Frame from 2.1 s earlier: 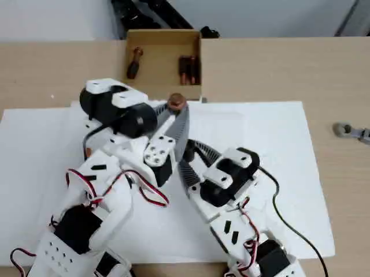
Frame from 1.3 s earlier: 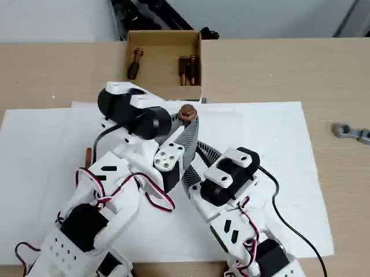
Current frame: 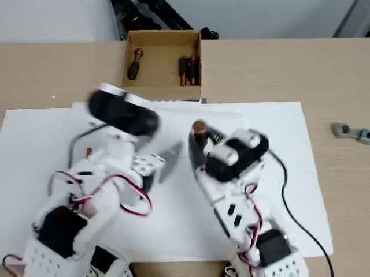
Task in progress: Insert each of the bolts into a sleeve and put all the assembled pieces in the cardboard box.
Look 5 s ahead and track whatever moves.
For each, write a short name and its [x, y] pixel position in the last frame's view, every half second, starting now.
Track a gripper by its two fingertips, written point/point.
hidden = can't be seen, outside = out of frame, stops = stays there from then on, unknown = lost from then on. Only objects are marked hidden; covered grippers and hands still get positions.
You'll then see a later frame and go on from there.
copper bolt: [200, 138] hidden hidden hidden hidden [175, 70] stops
black sleeve: [200, 137] hidden hidden hidden hidden hidden [175, 69] stops
left gripper: [151, 137]/[182, 143] [127, 133]/[148, 137] [102, 130]/[114, 131] [93, 130]/[100, 130] [94, 133]/[101, 133] [88, 137]/[97, 138] [71, 143]/[86, 143] [63, 147]/[80, 146] [69, 154]/[90, 153] [71, 161]/[92, 161] [73, 168]/[93, 169]
right gripper: [191, 135]/[205, 126] [182, 106]/[195, 99] [172, 77]/[184, 72] [170, 67]/[181, 63] [172, 69]/[184, 66] [189, 68]/[202, 66] [223, 67]/[236, 66] [228, 96]/[242, 95] [234, 139]/[248, 138] [235, 152]/[249, 150] [236, 164]/[250, 162]

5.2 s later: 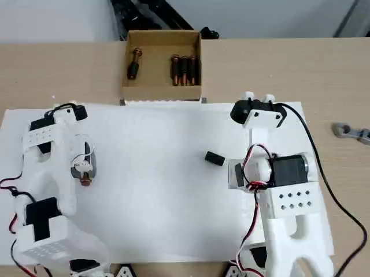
copper bolt: [87, 167] [90, 167] [99, 165] [102, 168] [107, 171] [111, 173] [112, 173] [113, 173] [114, 173] [108, 173] [103, 160]
black sleeve: [215, 158] [215, 158] [215, 158] [215, 158] [215, 158] [215, 158] [215, 158] [215, 158] [215, 158] [205, 163] [202, 164]
white paper sheet: [149, 182] [149, 182] [149, 182] [149, 182] [149, 182] [149, 182] [149, 182] [149, 182] [149, 182] [141, 184] [139, 185]
left gripper: [73, 171]/[93, 172] [81, 168]/[95, 172] [87, 164]/[92, 173] [93, 163]/[94, 174] [97, 163]/[96, 178] [97, 166]/[101, 176] [95, 170]/[108, 168] [94, 175]/[116, 160] [97, 182]/[120, 167] [101, 173]/[111, 168] [98, 157]/[109, 156]
right gripper: [236, 169]/[250, 167] [236, 169]/[250, 167] [236, 168]/[250, 166] [234, 165]/[248, 164] [233, 164]/[247, 163] stops

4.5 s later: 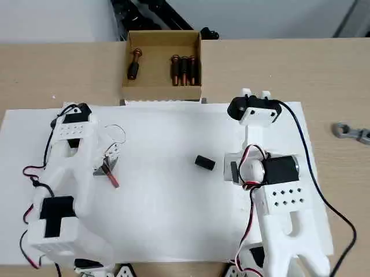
copper bolt: [108, 173] [103, 160] [105, 133] [86, 116] [80, 127] [79, 130] [79, 130] [79, 130] [81, 124] [90, 102] [122, 83]
black sleeve: [205, 163] [202, 164] [202, 164] hidden [202, 164] [202, 164] [202, 164] [202, 164] [201, 151] [195, 144] [188, 151]
white paper sheet: [141, 184] [139, 185] [139, 185] [139, 185] [139, 185] [138, 185] [136, 185] [133, 185] stops
left gripper: [101, 173]/[111, 168] [98, 157]/[109, 156] [100, 131]/[112, 129] [80, 120]/[94, 120] [74, 128]/[88, 128] [74, 130]/[87, 130] [73, 130]/[87, 130] [73, 130]/[87, 130] [76, 123]/[89, 123] [85, 102]/[99, 101] [118, 82]/[132, 81]
right gripper: [233, 164]/[247, 163] [231, 163]/[246, 162] [207, 163]/[223, 157] [195, 163]/[213, 153] [193, 169]/[210, 155] [193, 172]/[208, 157] [195, 171]/[207, 157] [197, 169]/[205, 157] [196, 157]/[206, 147] [188, 150]/[201, 140] [179, 156]/[193, 145]

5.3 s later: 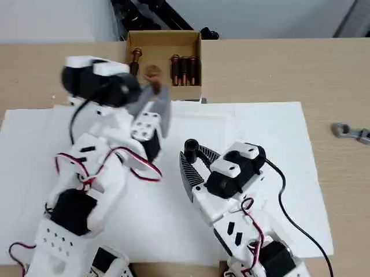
copper bolt: [155, 88] [183, 100] [183, 109] [190, 114] [189, 118] [189, 126] [193, 139] [196, 133] [186, 70] hidden hidden
black sleeve: [191, 151] [191, 151] [191, 151] [191, 151] [191, 151] hidden hidden [196, 137] [187, 74] hidden [163, 65]
left gripper: [150, 85]/[165, 87] [178, 97]/[192, 100] [179, 106]/[193, 108] [185, 111]/[200, 114] [184, 115]/[199, 118] [185, 123]/[198, 126] [179, 132]/[196, 139] [157, 134]/[178, 144] [98, 127]/[106, 129] [88, 138]/[95, 139] [86, 152]/[93, 152]
right gripper: [181, 153]/[197, 145] [181, 154]/[197, 145] [181, 154]/[197, 145] [182, 154]/[197, 145] [182, 154]/[197, 145] [182, 155]/[197, 146] [186, 154]/[200, 144] [189, 140]/[202, 130] [180, 79]/[193, 70] [165, 66]/[176, 60] [160, 65]/[173, 60]

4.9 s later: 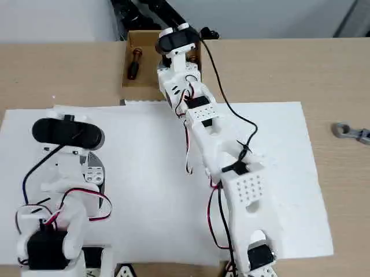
copper bolt: hidden [151, 72] [147, 78] stops
black sleeve: [166, 62] [152, 76] [148, 80] stops
left gripper: [84, 152]/[91, 152] [93, 152]/[100, 152] [97, 163]/[103, 164] [85, 167]/[91, 167] [83, 169]/[90, 169] stops
right gripper: [160, 65]/[172, 60] [158, 66]/[176, 60] [172, 75]/[189, 70] [216, 95]/[230, 92] [231, 133]/[243, 130] [238, 170]/[246, 165] [235, 185]/[242, 178] stops

